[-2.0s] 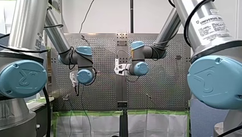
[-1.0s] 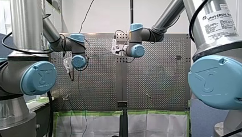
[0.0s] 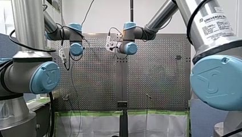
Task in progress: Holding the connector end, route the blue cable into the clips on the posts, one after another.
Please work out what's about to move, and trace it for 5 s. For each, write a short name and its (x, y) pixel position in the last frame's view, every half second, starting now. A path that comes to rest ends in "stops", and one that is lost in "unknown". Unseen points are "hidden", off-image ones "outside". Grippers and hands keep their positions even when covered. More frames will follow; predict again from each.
robot's left gripper: (79, 50) (79, 44) (77, 37) (76, 35) (76, 34) (76, 36) (77, 37) (76, 36) (76, 37) (77, 38) (77, 39)
robot's right gripper: (113, 47) (110, 42) (108, 37) (106, 38) (103, 38) (103, 38) (104, 40) (103, 40) (104, 38) (106, 39) (106, 41)

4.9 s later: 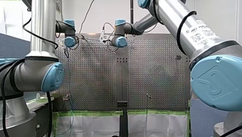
blue cable: (70, 82) (70, 82) (70, 81) (72, 81) (74, 80) (75, 80) (75, 79) (76, 78) stops
robot's left gripper: (77, 39) (78, 40) (78, 41) (76, 43) (77, 44) (77, 42) (76, 46) (77, 41) (77, 36) (80, 34) (80, 35)

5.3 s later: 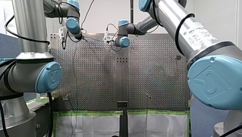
robot's left gripper: (80, 35) (81, 35) (85, 34) (88, 36) (90, 36) (93, 37) (93, 39) stops

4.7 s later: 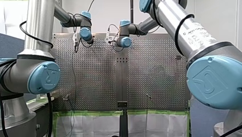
blue cable: (74, 76) (73, 75) (72, 74) (71, 73) (71, 71) (70, 69) (71, 68) (74, 68) (76, 68) (79, 70) (82, 72)
robot's left gripper: (92, 40) (94, 43) (98, 48) (99, 53) (101, 60) (102, 73) (104, 78) (106, 84) (110, 90) (114, 91) (116, 100)
robot's right gripper: (111, 42) (112, 43) (114, 50) (116, 59) (118, 71) (120, 75) (121, 84) (124, 89) (127, 94) (131, 98) (135, 102)

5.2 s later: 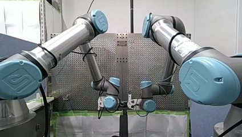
blue cable: (84, 73) (86, 75) (88, 75) (91, 76) (93, 77) (94, 77) (96, 77) (97, 77) (98, 78) stops
robot's left gripper: (119, 102) (124, 102) (130, 102) (134, 102) (137, 104) (141, 102) (146, 103) (146, 102) (146, 104) (147, 99) (146, 98)
robot's right gripper: (137, 103) (143, 104) (146, 105) (154, 105) (158, 103) (159, 99) (161, 99) (164, 101) (168, 100) (164, 99) (166, 99)

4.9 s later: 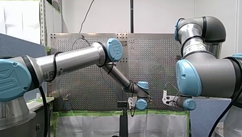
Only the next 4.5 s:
robot's left gripper: (146, 98) (145, 103) (146, 101) (147, 99) (148, 100) (149, 101) (147, 101) (147, 99) (145, 98) (145, 98)

